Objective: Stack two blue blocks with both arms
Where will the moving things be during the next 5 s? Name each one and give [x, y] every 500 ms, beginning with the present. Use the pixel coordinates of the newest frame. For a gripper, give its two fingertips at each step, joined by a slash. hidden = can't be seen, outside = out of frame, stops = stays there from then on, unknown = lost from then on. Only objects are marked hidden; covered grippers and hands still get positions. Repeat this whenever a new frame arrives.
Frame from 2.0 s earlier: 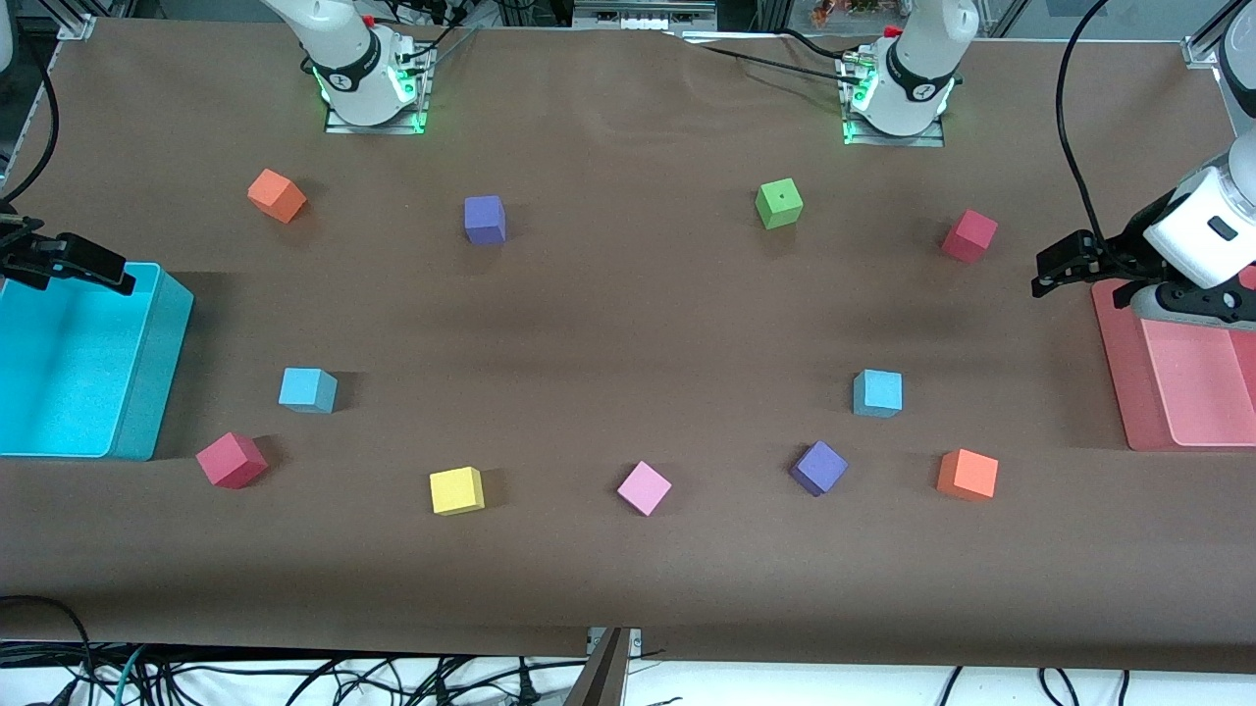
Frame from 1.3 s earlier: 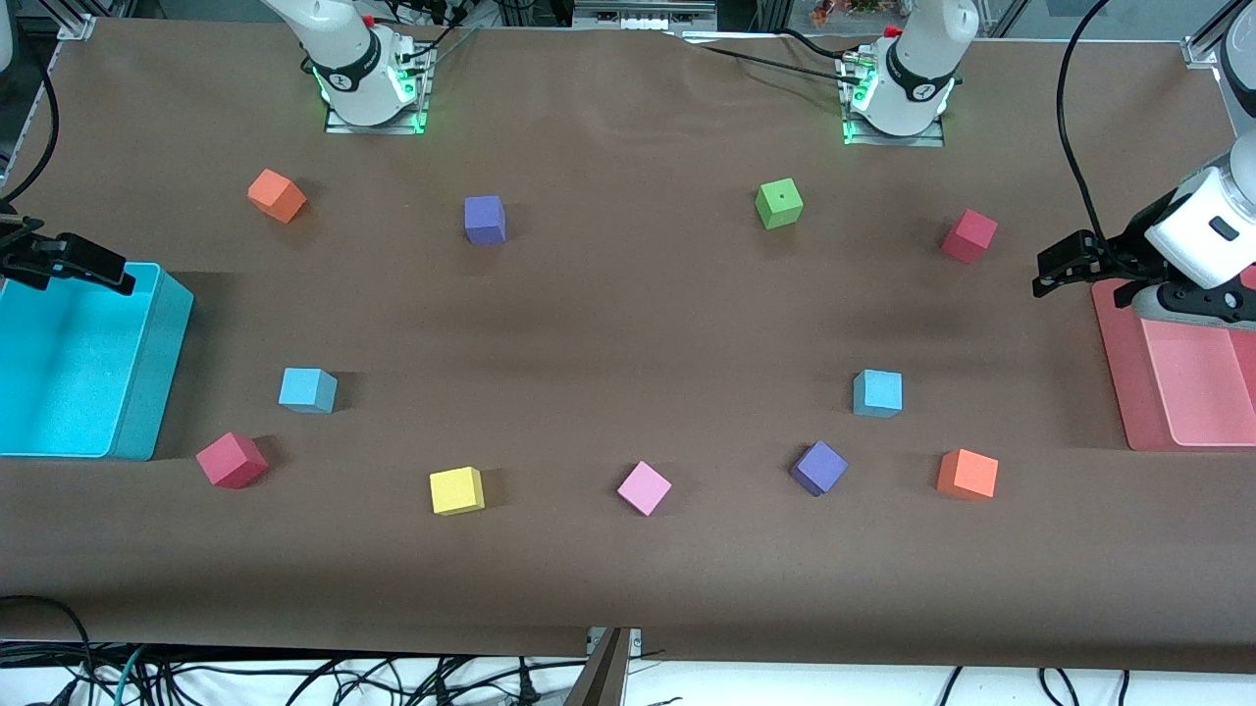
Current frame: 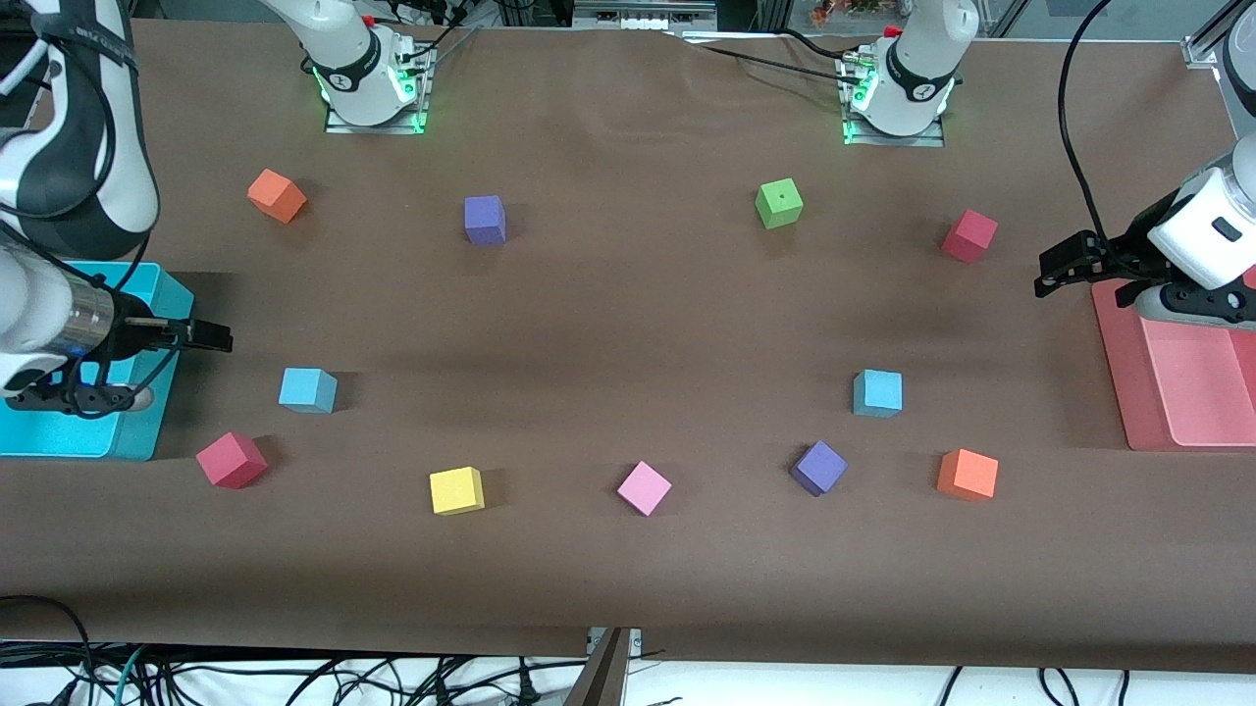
light blue block: [308, 390] [308, 390] [308, 390] [317, 391] [345, 395] [391, 394] [550, 368] [610, 358] [642, 353] stops
robot's left gripper: [1040, 289]/[1116, 297] [1039, 289]/[1115, 297] [1039, 289]/[1114, 297] [1039, 289]/[1114, 297] [1039, 289]/[1114, 297] [1038, 289]/[1114, 297] [1038, 289]/[1113, 297] [1037, 289]/[1112, 298] [1035, 290]/[1110, 299] [1027, 293]/[1101, 302] [982, 315]/[1049, 325]
robot's right gripper: [160, 344]/[227, 345] [199, 373]/[261, 374] [244, 395]/[301, 395] [277, 392]/[329, 393] [295, 388]/[326, 388] [370, 393]/[401, 391] [534, 359]/[565, 358] [627, 347]/[657, 347] [620, 346]/[661, 346] [572, 369]/[626, 350] [536, 420]/[574, 377]

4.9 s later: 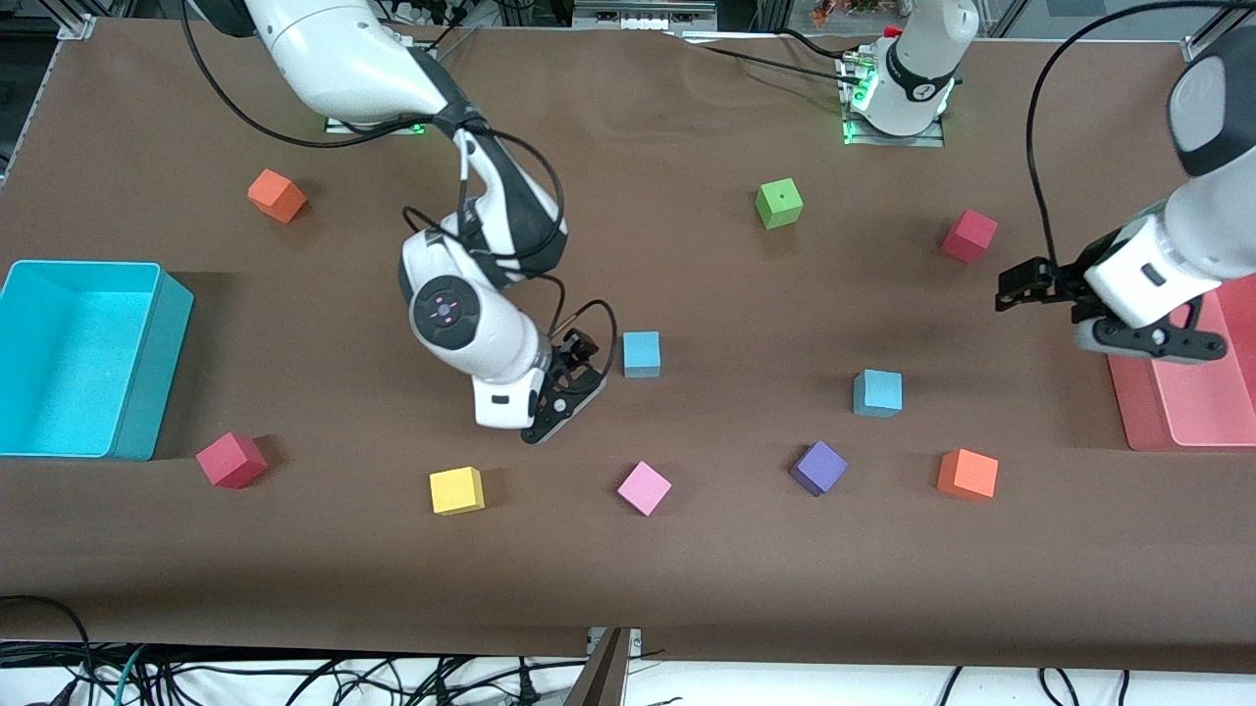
light blue block: [877, 392] [877, 392] [877, 392] [874, 393] [870, 394] [810, 380] [732, 362] [660, 345] [646, 341] stops
robot's left gripper: [1000, 304]/[1070, 314] [925, 352]/[984, 363] [887, 383]/[941, 392] [860, 384]/[911, 395] [860, 386]/[892, 393] [829, 377]/[860, 383] [719, 348]/[752, 343] [647, 348]/[674, 332] [626, 346]/[649, 327] stops
robot's right gripper: [540, 408]/[584, 368] [536, 425]/[564, 377] [550, 408]/[567, 358] [558, 398]/[573, 348] [576, 389]/[588, 339] [586, 385]/[595, 335] [597, 382]/[605, 332] stops

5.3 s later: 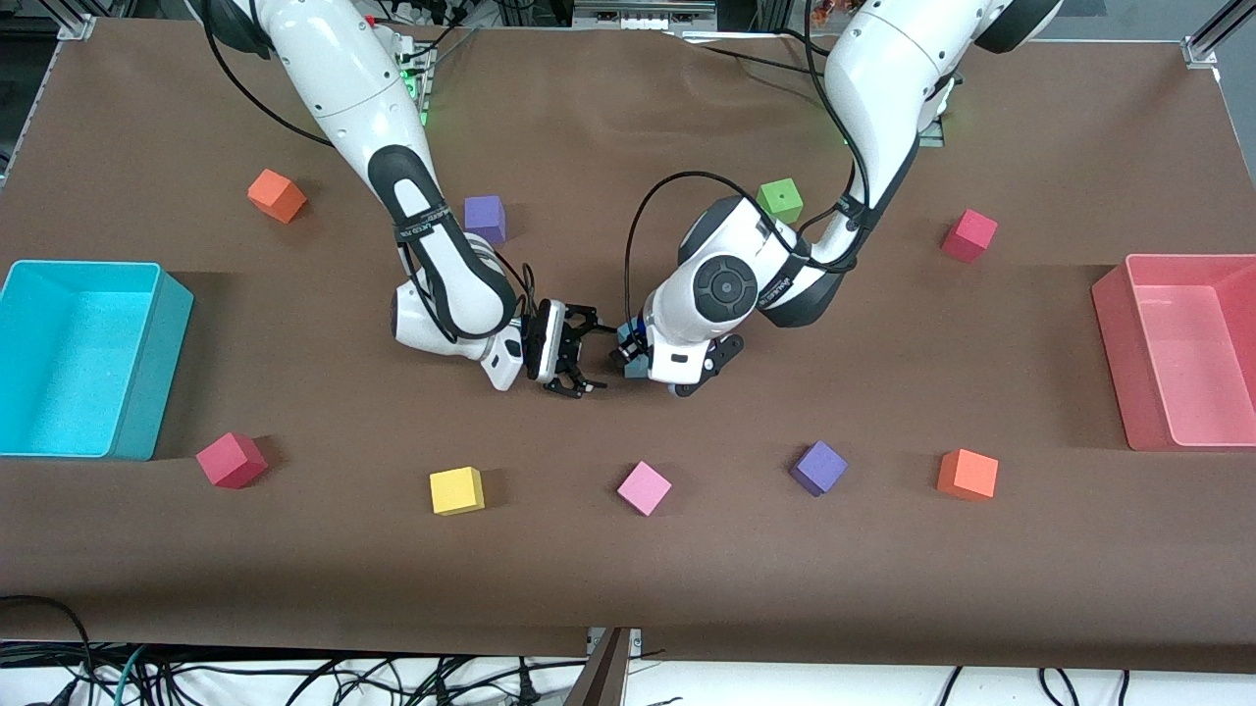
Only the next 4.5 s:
robot's left gripper: [621, 351]/[656, 323] [617, 357]/[658, 323] [643, 350]/[689, 318] [735, 339]/[794, 321] [843, 325]/[910, 329] [979, 256]/[1054, 270] [995, 223]/[1074, 235] [1006, 221]/[1088, 233] [1016, 220]/[1100, 231] [1030, 216]/[1115, 226]
robot's right gripper: [605, 383]/[614, 333] [606, 385]/[615, 335] [597, 384]/[606, 334] [549, 380]/[559, 328] [448, 391]/[463, 333] [365, 417]/[394, 360] [194, 417]/[252, 375] [60, 361]/[136, 343] [47, 294]/[122, 299] [57, 284]/[130, 293]

